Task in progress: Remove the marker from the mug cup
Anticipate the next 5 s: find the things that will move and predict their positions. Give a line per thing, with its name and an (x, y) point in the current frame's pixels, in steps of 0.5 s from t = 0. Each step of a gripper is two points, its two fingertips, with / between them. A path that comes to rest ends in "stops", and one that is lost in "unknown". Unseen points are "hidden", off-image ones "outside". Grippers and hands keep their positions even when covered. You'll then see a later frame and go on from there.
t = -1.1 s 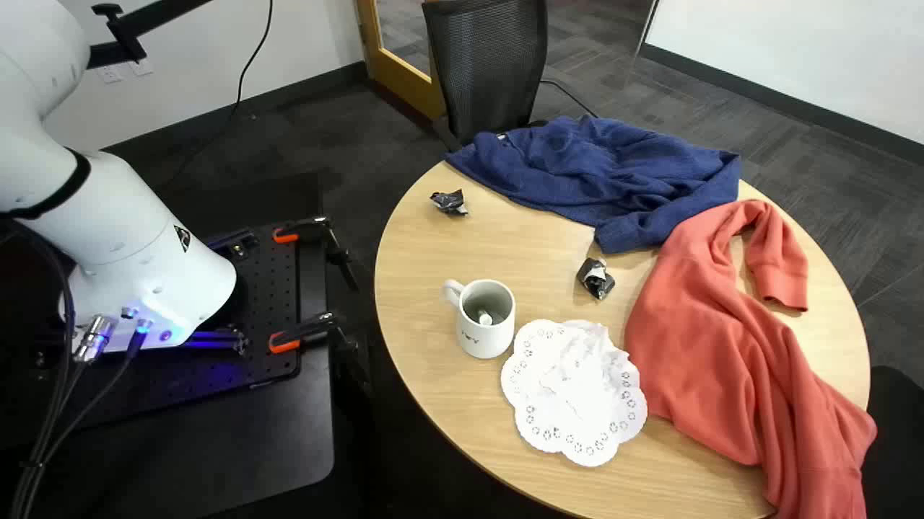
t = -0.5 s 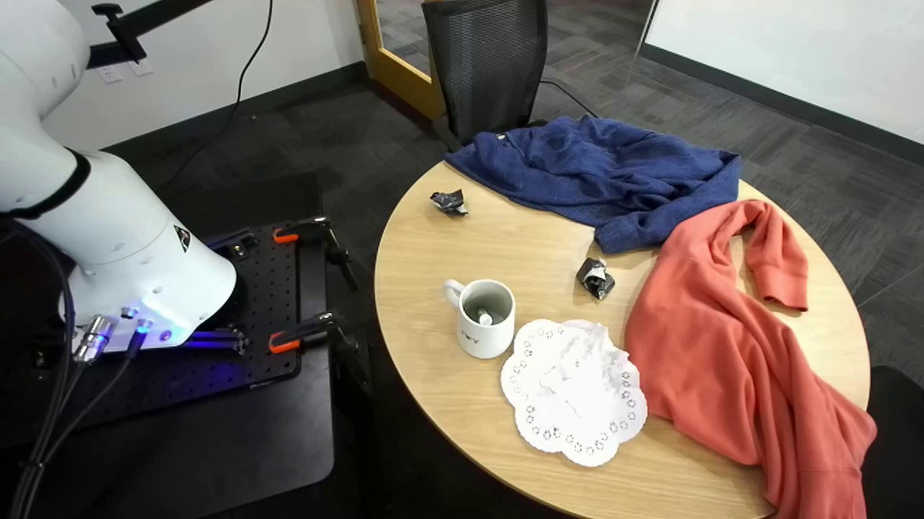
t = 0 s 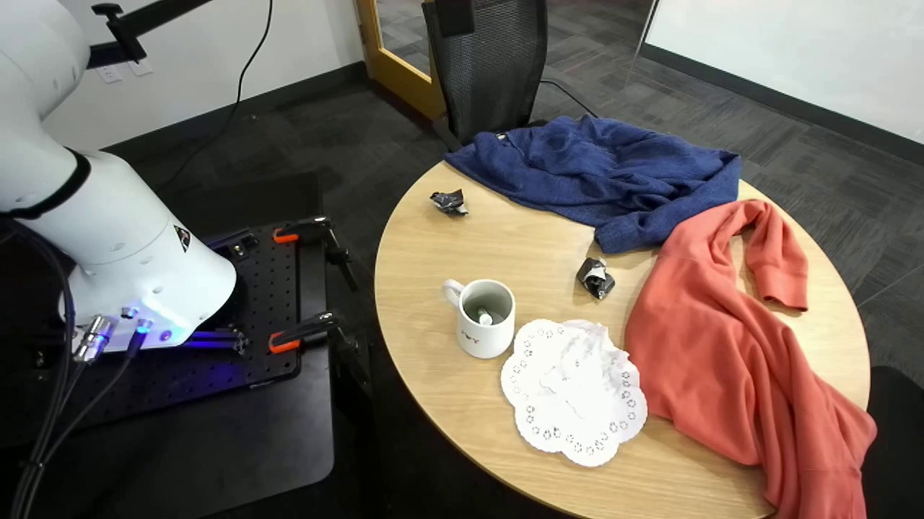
gripper: (469, 28)/outside (451, 124)/(481, 85) (438, 189)/(486, 154) (435, 197)/(483, 165) (435, 205)/(488, 177) (442, 239)/(499, 220) (443, 275)/(500, 262) (467, 284)/(497, 278) (472, 296)/(498, 290) (475, 300)/(501, 295) (475, 308)/(500, 304)

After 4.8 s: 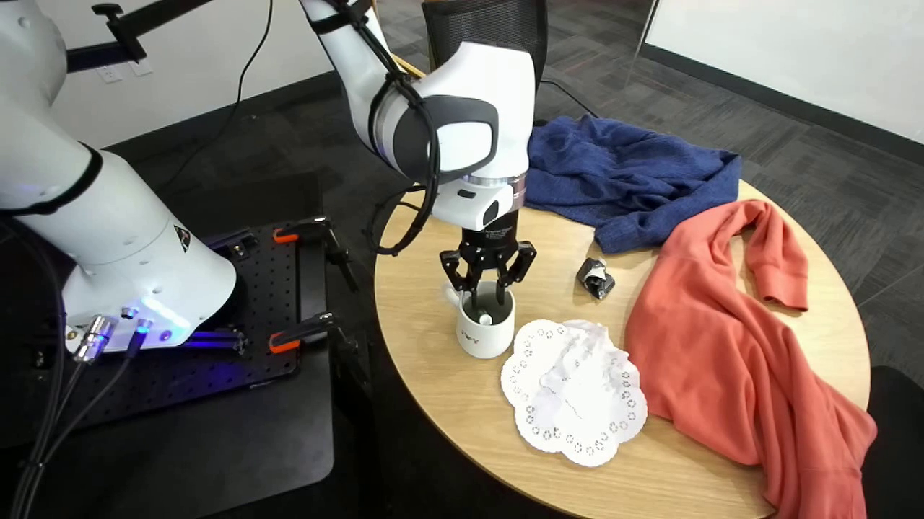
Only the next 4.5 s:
marker with green and white ends: (484, 314) (487, 314) (490, 313) (502, 296) (515, 252) (513, 197) (502, 181) (496, 199) (495, 218) (493, 236)
gripper: (476, 304)/(500, 300) (475, 314)/(499, 310) (484, 317)/(495, 315) (499, 309)/(511, 307) (519, 271)/(532, 267) (517, 200)/(529, 194) (501, 178)/(511, 172) (497, 199)/(505, 194) (497, 219)/(504, 214) (492, 233)/(500, 229)

